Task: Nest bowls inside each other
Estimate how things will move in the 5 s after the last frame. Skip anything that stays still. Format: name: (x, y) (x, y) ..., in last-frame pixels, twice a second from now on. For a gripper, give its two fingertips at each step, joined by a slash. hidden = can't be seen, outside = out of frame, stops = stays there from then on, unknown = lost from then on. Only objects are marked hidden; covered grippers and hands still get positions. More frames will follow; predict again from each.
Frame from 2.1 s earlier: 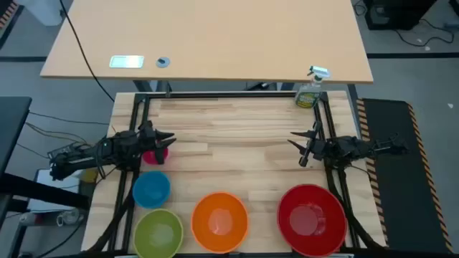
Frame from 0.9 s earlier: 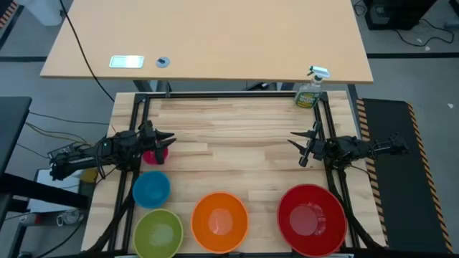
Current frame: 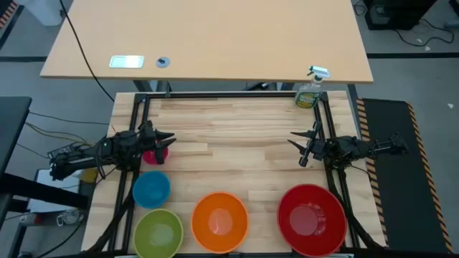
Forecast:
robot's left gripper: (175, 135)/(176, 140) (175, 131)/(176, 135) (173, 128)/(174, 131) (150, 105)/(149, 107) (160, 104)/(158, 105) (186, 118)/(186, 121) (202, 129)/(202, 133) (199, 160)/(197, 168) (190, 169)/(190, 177) (185, 158)/(187, 166) (185, 158)/(187, 166)
robot's right gripper: (288, 139)/(290, 133) (288, 139)/(290, 133) (288, 139)/(290, 133) (309, 124)/(310, 118) (291, 112)/(292, 107) (247, 131)/(246, 126) (238, 169)/(235, 164) (238, 187)/(238, 181) (235, 200)/(236, 194) (235, 201)/(237, 191) (235, 197)/(236, 194)

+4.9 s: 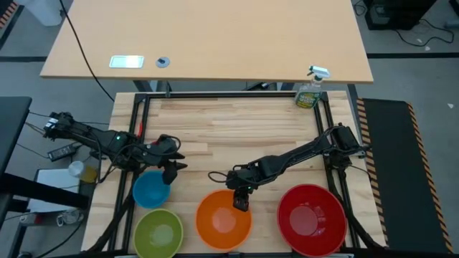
orange bowl: (224, 220) (232, 220) (235, 208) (304, 212) (308, 216) (312, 220) (314, 221) (313, 221) stops
robot's left gripper: (185, 158)/(187, 166) (184, 158)/(186, 166) (184, 158)/(186, 168) (192, 161)/(192, 173) (192, 167)/(191, 179) (192, 167)/(191, 179) (192, 167)/(191, 179) (192, 167)/(191, 179) (192, 167)/(191, 179) (193, 167)/(192, 179) (177, 203)/(170, 215)
robot's right gripper: (235, 198)/(236, 193) (236, 195)/(236, 194) (241, 183)/(241, 183) (295, 182)/(295, 181) (304, 189)/(304, 188) (302, 193)/(302, 193) (300, 196)/(299, 194) (302, 198)/(300, 193) (304, 200)/(301, 191) (305, 197)/(303, 187) (302, 186)/(302, 176)

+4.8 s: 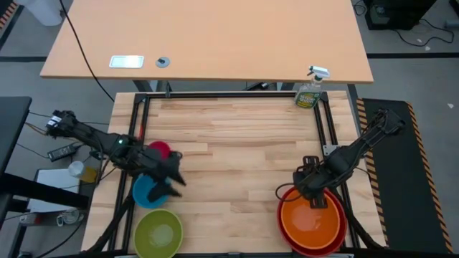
green bowl: (158, 234) (158, 234) (158, 234) (158, 234) (180, 218) (217, 185) (237, 150) (242, 149) (245, 150) (245, 152) (265, 172)
robot's left gripper: (186, 186)/(181, 197) (173, 210)/(166, 222) (174, 208)/(167, 218) (171, 212)/(170, 214) (184, 206)/(184, 206) (215, 160)/(215, 160) (221, 142)/(221, 142) (226, 142)/(226, 142) (227, 143)/(230, 144) (230, 140)/(237, 141) (226, 134)/(235, 137)
robot's right gripper: (307, 192)/(305, 182) (299, 178)/(300, 168) (292, 171)/(294, 161) (292, 171)/(294, 161) (291, 171)/(294, 161) (272, 169)/(276, 162) (263, 155)/(269, 150) (258, 147)/(264, 143) (261, 141)/(263, 140) (263, 141)/(263, 140) (277, 153)/(277, 152)

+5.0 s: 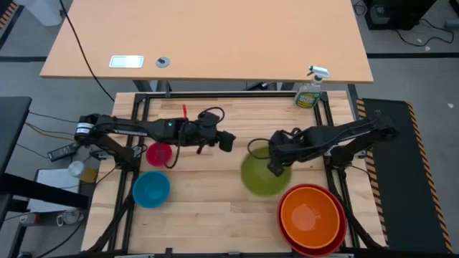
green bowl: (265, 172) (282, 190) (298, 207) (314, 225) (312, 223) (309, 220) stops
blue bowl: (151, 189) (151, 189) (151, 189) (151, 189) (151, 189) (151, 189) (151, 189) (151, 189) (151, 189) (177, 176) (208, 161)
robot's left gripper: (226, 134)/(235, 137) (227, 135)/(234, 142) (227, 140)/(233, 149) (227, 141)/(233, 149) (227, 142)/(232, 150) (197, 162)/(197, 174) (177, 176)/(170, 185) (174, 179)/(168, 186) (169, 174)/(163, 181) (169, 180)/(168, 180) (210, 156)/(210, 156)
robot's right gripper: (277, 153)/(277, 152) (303, 187)/(302, 187) (304, 200)/(303, 199) (304, 203)/(303, 199) (306, 203)/(305, 195) (305, 190)/(305, 182) (301, 187)/(302, 179) (299, 190)/(299, 182) (293, 182)/(294, 174) (289, 174)/(291, 166) (267, 156)/(272, 151)

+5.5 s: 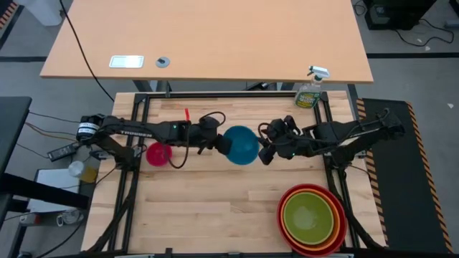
blue bowl: (240, 145) (243, 141) (247, 138) (256, 148) (286, 182) (309, 215) (310, 219) (311, 215) stops
robot's left gripper: (227, 140)/(228, 140) (230, 137)/(231, 137) (233, 134)/(234, 135) (235, 133)/(240, 135) (232, 146)/(237, 153) (201, 152)/(205, 160) (175, 147)/(177, 157) (164, 146)/(164, 155) stops
robot's right gripper: (257, 137)/(262, 131) (254, 135)/(259, 130) (258, 128)/(261, 126) (260, 132)/(261, 131) (281, 168)/(281, 167) (303, 195)/(303, 194) (305, 201)/(305, 199) (311, 208)/(313, 200) (318, 199)/(320, 191) (317, 202)/(320, 194) (325, 199)/(329, 191)

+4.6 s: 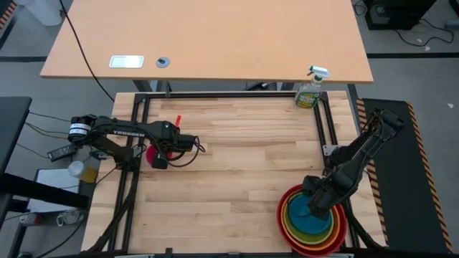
small pink bowl: (158, 153) (158, 153) (158, 153) (158, 153) (158, 153) (158, 153) (158, 153) (162, 155) (185, 153) (232, 137) (246, 130)
robot's left gripper: (163, 143)/(161, 152) (164, 143)/(162, 152) (160, 144)/(157, 152) (171, 140)/(168, 147) (172, 139)/(169, 145) (170, 136)/(168, 143) (169, 141)/(166, 147) (169, 147)/(168, 149) (181, 145)/(181, 146) (231, 128)/(231, 128) (235, 125)/(236, 125)
robot's right gripper: (319, 203)/(321, 195) (325, 198)/(328, 190) (321, 197)/(325, 189) (312, 199)/(317, 192) (308, 196)/(312, 190) (303, 192)/(308, 186) (303, 192)/(308, 186) (303, 192)/(308, 186) (296, 187)/(301, 181) (273, 162)/(279, 157) (262, 137)/(268, 132)

